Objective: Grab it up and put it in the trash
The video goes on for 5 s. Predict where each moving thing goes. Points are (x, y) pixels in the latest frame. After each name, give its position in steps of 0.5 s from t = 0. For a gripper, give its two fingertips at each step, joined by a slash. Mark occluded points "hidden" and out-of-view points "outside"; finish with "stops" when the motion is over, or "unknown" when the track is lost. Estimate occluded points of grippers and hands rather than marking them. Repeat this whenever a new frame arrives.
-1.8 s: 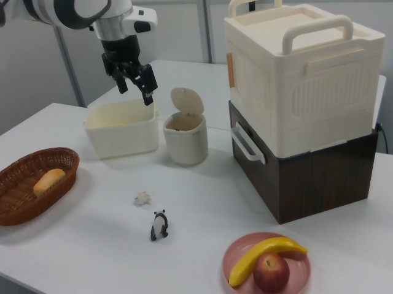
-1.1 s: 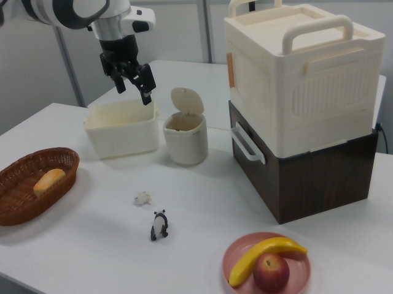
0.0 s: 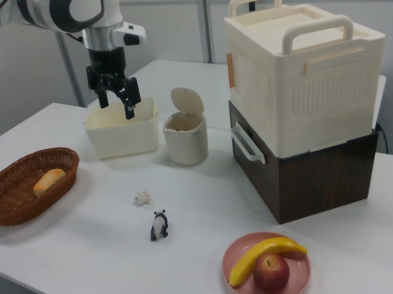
crumpled white paper ball: (142, 198) (142, 198) (142, 198) (142, 198) (142, 198) (142, 198) (142, 198) (142, 198) (147, 183) (156, 163) (170, 133)
gripper: (130, 118)/(107, 109) (128, 135)/(105, 126) (131, 156)/(108, 147) (139, 177)/(117, 169) (143, 191)/(121, 182) (147, 198)/(125, 190) (151, 200)/(129, 193) (152, 201)/(138, 197) (148, 199)/(144, 198) (158, 161)/(154, 160) (170, 126)/(166, 125)

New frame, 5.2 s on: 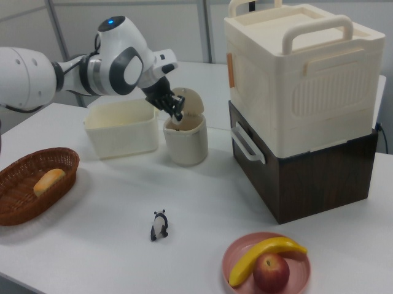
crumpled white paper ball: (177, 119) (182, 118) (185, 117) hidden hidden hidden hidden hidden hidden hidden hidden
gripper: (181, 119)/(177, 119) (191, 117)/(187, 116) (188, 117)/(183, 117) (184, 122)/(179, 122) (192, 123)/(173, 121) (192, 120)/(170, 118) (174, 102)/(152, 100) (152, 100)/(129, 95) (143, 106)/(118, 97) (142, 110)/(115, 101) (142, 110)/(115, 102)

